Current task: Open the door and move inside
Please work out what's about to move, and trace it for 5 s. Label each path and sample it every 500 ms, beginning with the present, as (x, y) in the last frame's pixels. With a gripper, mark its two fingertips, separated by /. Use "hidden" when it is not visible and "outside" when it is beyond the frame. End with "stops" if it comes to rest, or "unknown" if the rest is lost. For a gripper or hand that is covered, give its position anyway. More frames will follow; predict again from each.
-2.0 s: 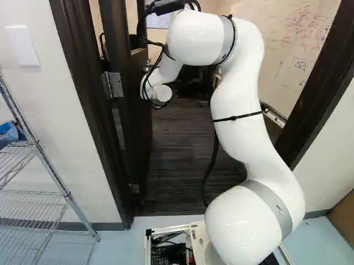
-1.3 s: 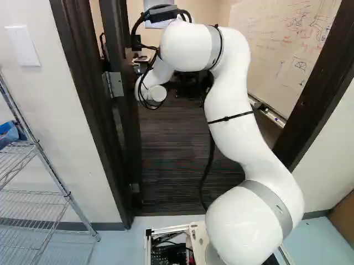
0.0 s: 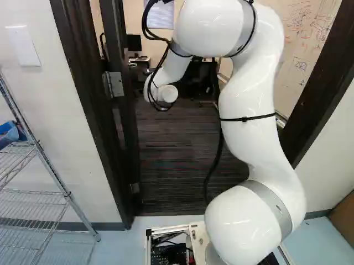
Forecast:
robot's right gripper: (143, 90)/(161, 89) (147, 93)/(166, 91) (152, 95)/(171, 93) (156, 99)/(175, 95) (161, 102)/(181, 97) (165, 104)/(186, 99) (168, 106)/(189, 101) (173, 110)/(195, 107) (180, 116)/(203, 114) (183, 120)/(207, 118) (183, 120)/(207, 119)

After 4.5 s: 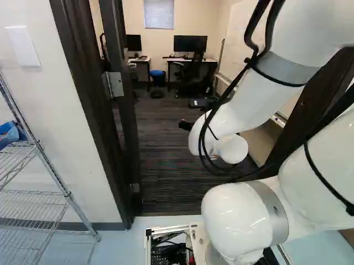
dark wooden door: (122, 90) (119, 93) (115, 96) (105, 101) (94, 107) (83, 115) (70, 122) (63, 130) (57, 138) (51, 145) (47, 150)

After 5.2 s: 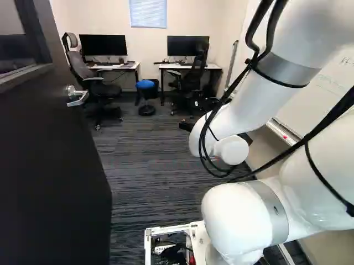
dark wooden door: (45, 152) (39, 164) (36, 176) (35, 186) (34, 203) (25, 235) (10, 256) hidden hidden hidden hidden

